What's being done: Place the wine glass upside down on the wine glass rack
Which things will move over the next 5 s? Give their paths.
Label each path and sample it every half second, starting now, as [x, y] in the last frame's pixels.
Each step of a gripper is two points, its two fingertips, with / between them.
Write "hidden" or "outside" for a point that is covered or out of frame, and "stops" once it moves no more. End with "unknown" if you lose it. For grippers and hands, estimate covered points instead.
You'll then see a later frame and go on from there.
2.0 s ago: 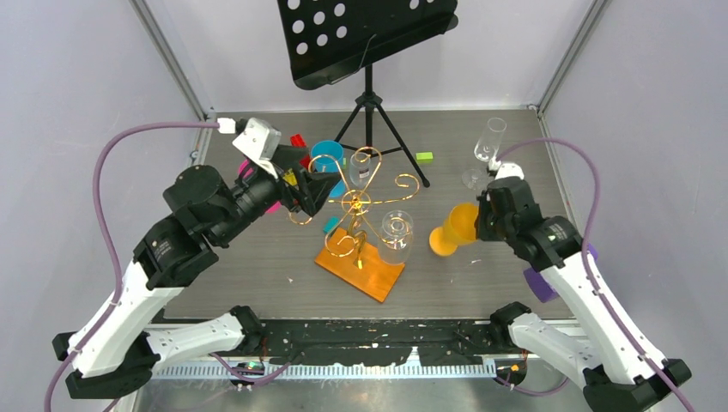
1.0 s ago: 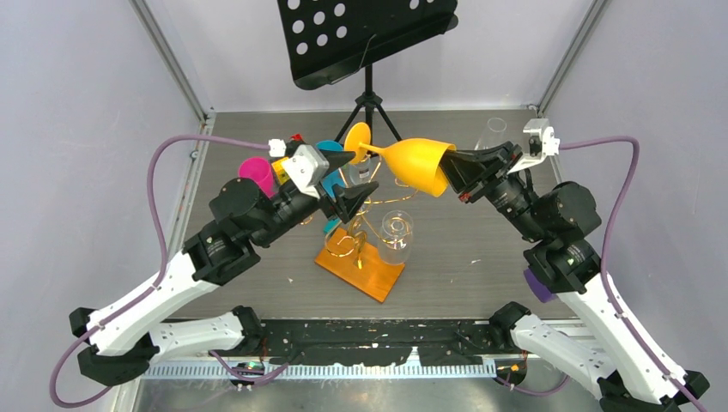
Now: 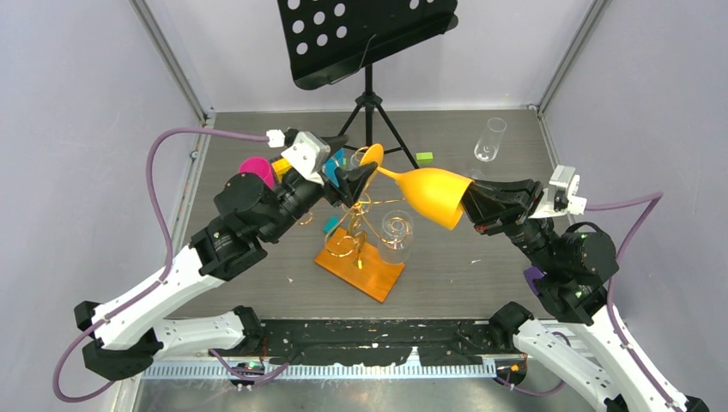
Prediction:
orange wine glass: [423, 190] [412, 191] [400, 199] [413, 219] [426, 227] [435, 222] [438, 222] [473, 197] [482, 192] [480, 196] [469, 208]
robot's left gripper: [349, 138]/[375, 160] [367, 152]/[368, 153] [360, 152]/[361, 153] [399, 177]/[399, 179] [422, 184]/[422, 186] [429, 179]/[429, 181] [424, 161]/[430, 188] [337, 121]/[373, 158] [343, 176]/[371, 200] [346, 185]/[362, 198] [359, 190]/[360, 191]
robot's right gripper: [450, 174]/[450, 173] [444, 178]/[448, 172] [490, 168]/[516, 160] [480, 166]/[508, 146] [438, 213]/[446, 186] [415, 211]/[422, 195] [421, 198]/[422, 196] [487, 162]/[490, 160] [478, 163]/[482, 162] [476, 166]/[479, 165] [464, 178]/[467, 176]

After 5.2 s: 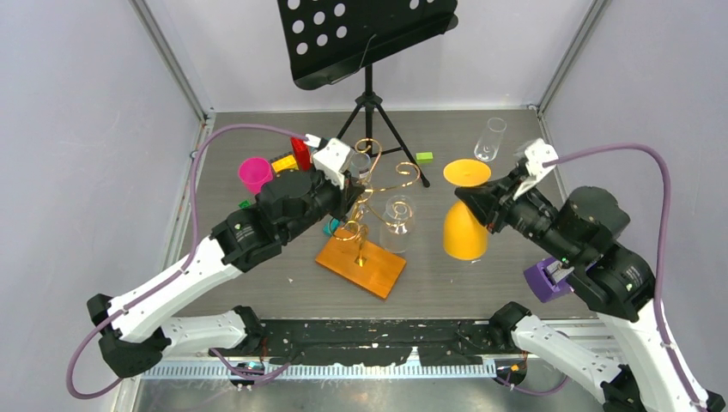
orange wine glass: [465, 213] [448, 231] [439, 239] [435, 241] [434, 241] [433, 247] [420, 258] [396, 266] [381, 254] [370, 249] [363, 249]
robot's left gripper: [360, 183]/[362, 184] [363, 179]/[365, 179] [360, 184]/[371, 191] [353, 175]/[371, 194] [361, 181]/[374, 199] [365, 189]/[368, 192] stops
robot's right gripper: [457, 188]/[459, 185] [432, 220]/[433, 217] [426, 224]/[427, 220] [424, 223]/[425, 220] [424, 228]/[425, 224] [424, 231]/[424, 227] [412, 248]/[412, 245] [383, 256]/[383, 253] [368, 243]/[369, 240] [364, 231]/[366, 228] [354, 235]/[356, 232]

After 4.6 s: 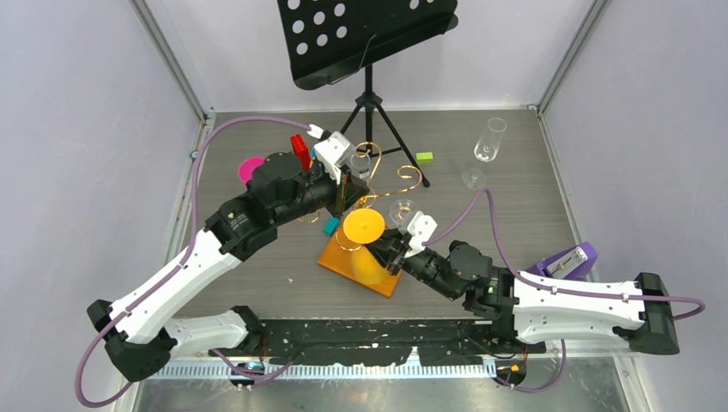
orange wine glass: [367, 248] [362, 249] [357, 255] [358, 259] [355, 266] [366, 264] stops
robot's left gripper: [367, 186]/[368, 187] [367, 187]/[368, 187] [366, 188]/[367, 189] [366, 190]/[367, 190] [368, 190]/[369, 191] [370, 189]/[371, 189] [371, 187]/[371, 188] [369, 186]/[372, 189] [363, 181]/[373, 191] [348, 174]/[364, 188] [306, 151]/[326, 160]
robot's right gripper: [359, 234]/[361, 231] [352, 237]/[354, 234] [345, 244]/[347, 240] [346, 248]/[348, 244] [342, 259]/[343, 255] [358, 254]/[360, 249] [354, 260]/[361, 242] [369, 273]/[380, 239] [393, 281]/[402, 244] [413, 243]/[432, 212] [427, 193]/[462, 174]

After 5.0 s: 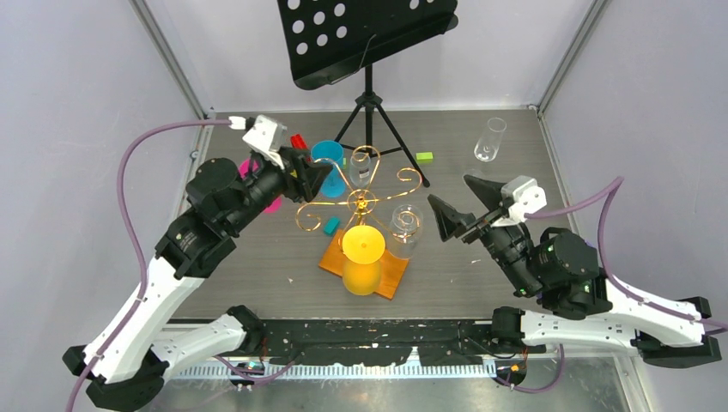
pink wine glass: [259, 183] [259, 183] [259, 183] [259, 183] [259, 185] [258, 186] [249, 184] [188, 153] [128, 123] [200, 107] [326, 98]
robot's left gripper: [311, 152]/[331, 162] [269, 157]/[290, 159] [262, 170]/[281, 169] [255, 175]/[273, 172] [259, 168]/[274, 166] [260, 170]/[272, 168] [267, 175]/[268, 175] [230, 136]/[231, 135] [116, 143]/[118, 142] [225, 105]/[226, 107] [386, 128]/[387, 130]
robot's right gripper: [426, 195]/[460, 175] [448, 152]/[486, 146] [474, 146]/[507, 151] [464, 145]/[493, 152] [464, 156]/[494, 160] [460, 163]/[490, 164] [460, 165]/[489, 166] [462, 161]/[492, 162] [471, 146]/[499, 144] [470, 142]/[480, 128] [474, 143]/[466, 125]

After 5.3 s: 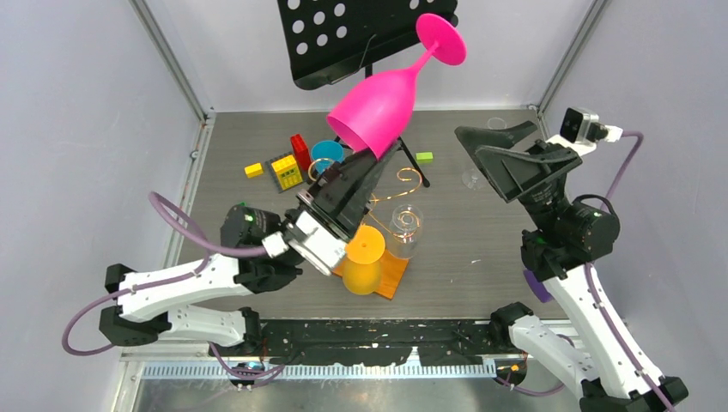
pink wine glass: [390, 93] [442, 144] [450, 150] [452, 159] [453, 159] [454, 160] [466, 153] [455, 207] [432, 228] [431, 232] [432, 236]
robot's left gripper: [399, 141]/[401, 142] [450, 189]/[451, 190] [457, 188]/[458, 189] [459, 198]/[459, 199] [462, 193]/[462, 194] [430, 180]/[453, 203] [371, 184]/[403, 212] [333, 166]/[365, 201] [397, 191]/[408, 217] [391, 185]/[403, 207] [395, 185]/[406, 206]
robot's right gripper: [474, 142]/[457, 124] [469, 123]/[446, 117] [473, 125]/[454, 120] [465, 122]/[452, 119] [466, 116]/[463, 116] [471, 116]/[468, 115] [483, 105]/[484, 103] [437, 177]/[437, 174] [410, 205]/[409, 202] [410, 209]/[409, 206] [408, 218]/[407, 215]

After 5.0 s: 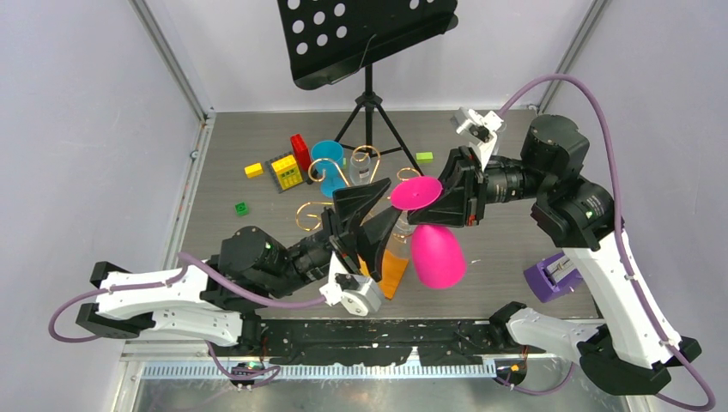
pink wine glass: [432, 236] [433, 241] [438, 228] [431, 218] [432, 220] [443, 216] [459, 200] [462, 206] [463, 207] [462, 209] [461, 213]
robot's left gripper: [392, 183]/[405, 206] [411, 197]/[412, 198] [412, 184]/[413, 186] [405, 176]/[406, 177] [403, 177]/[404, 178] [293, 111]/[338, 146] [344, 159]/[368, 184] [348, 179]/[368, 196] [361, 191]/[369, 198] [364, 197]/[367, 199] [354, 195]/[355, 196]
robot's right gripper: [408, 217]/[407, 214] [408, 225]/[407, 221] [409, 214]/[409, 206] [406, 204]/[407, 193] [407, 197]/[408, 195] [430, 182]/[432, 179] [445, 170]/[448, 169] [449, 176]/[452, 174] [448, 177]/[451, 176] [448, 180]/[450, 179] [445, 185]/[448, 183]

